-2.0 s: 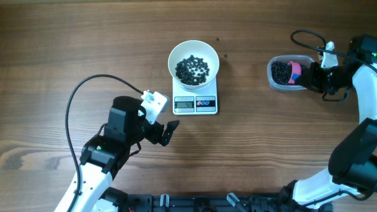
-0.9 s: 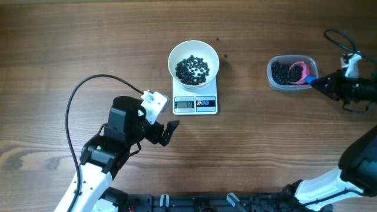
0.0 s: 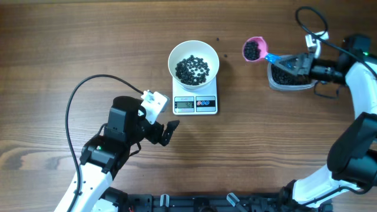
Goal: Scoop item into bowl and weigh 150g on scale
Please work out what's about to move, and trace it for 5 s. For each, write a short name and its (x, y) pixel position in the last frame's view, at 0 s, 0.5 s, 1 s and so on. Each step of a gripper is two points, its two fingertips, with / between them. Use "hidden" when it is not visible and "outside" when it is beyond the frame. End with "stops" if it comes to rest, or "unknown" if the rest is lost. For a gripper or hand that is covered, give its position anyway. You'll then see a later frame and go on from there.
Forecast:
pink scoop with blue handle: (260, 51) (207, 57) (239, 58) (271, 59) (293, 66) (284, 69) (289, 74) (281, 59) (264, 49) (214, 57) (202, 55)
robot's right gripper: (275, 63)/(276, 63) (222, 64)/(222, 64) (204, 63)/(205, 62) (241, 47)/(243, 47) (295, 74)/(296, 74) (280, 76)/(281, 76) (294, 80)/(295, 80) (317, 75)/(317, 76) (275, 54)/(275, 54) (217, 62)/(218, 62) (211, 64)/(212, 63)

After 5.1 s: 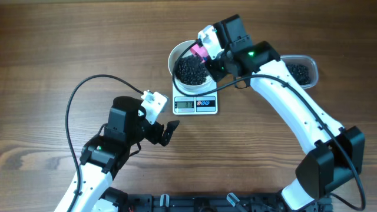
pink scoop with blue handle: (201, 54) (247, 60) (293, 65) (304, 68) (306, 71) (301, 71) (263, 65) (225, 59) (200, 54) (236, 36) (274, 45)
robot's right gripper: (211, 62)/(212, 61) (239, 44)/(241, 44) (310, 67)/(312, 67) (308, 74)/(309, 74) (289, 79)/(291, 79) (321, 78)/(322, 79) (312, 71)/(313, 71) (242, 52)/(243, 52) (212, 62)/(213, 61) (215, 54)/(216, 53) (311, 64)/(313, 64)

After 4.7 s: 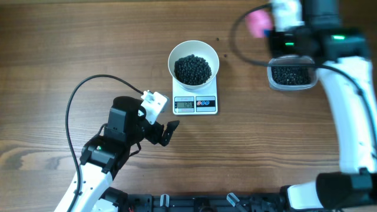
pink scoop with blue handle: (262, 25) (282, 58) (285, 73) (294, 74) (282, 68) (248, 58) (215, 48) (208, 57) (206, 59) (204, 55) (202, 50)
robot's right gripper: (269, 38)/(270, 38) (303, 72)/(305, 72) (282, 78)/(283, 79) (304, 78)/(305, 79) (318, 77)/(318, 78) (289, 69)/(289, 69) (234, 53)/(234, 53) (219, 60)/(220, 59) (214, 63)/(215, 62) (211, 60)/(212, 59) (214, 54)/(215, 53)

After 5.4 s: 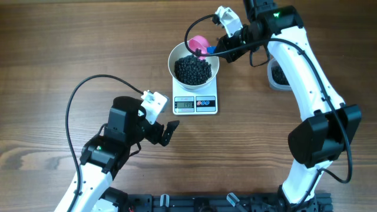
pink scoop with blue handle: (203, 47) (203, 49) (206, 49) (205, 50) (203, 51) (202, 51) (202, 51) (202, 51) (202, 46) (246, 30) hidden
robot's right gripper: (216, 52)/(217, 51) (215, 53)/(216, 53) (218, 53)/(219, 52) (217, 54)/(218, 53) (215, 54)/(216, 54) (213, 55)/(214, 54) (213, 55)/(214, 54) (213, 55)/(214, 55) (216, 51)/(217, 50) (248, 36)/(249, 36) (322, 61)/(323, 61)

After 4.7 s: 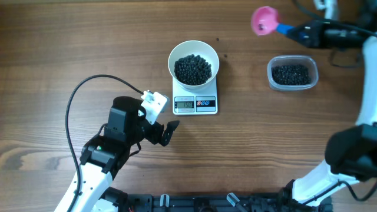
pink scoop with blue handle: (270, 23) hidden hidden (298, 70) (293, 79) stops
robot's right gripper: (291, 34)/(292, 34) (315, 63)/(316, 63) (308, 59)/(310, 59) (299, 73)/(301, 75) (300, 88)/(320, 111) (328, 66)/(360, 81) (339, 62)/outside (295, 97)/(335, 94) (277, 107)/(311, 105) (274, 108)/(306, 107) (274, 108)/(306, 107)

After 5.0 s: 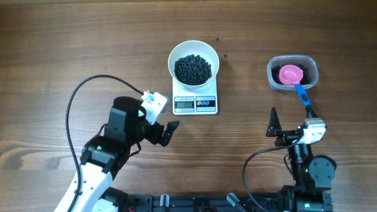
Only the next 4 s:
robot's left gripper: (154, 106)/(178, 123) (139, 92)/(168, 104) (93, 105)/(126, 105) (95, 111)/(127, 110) stops

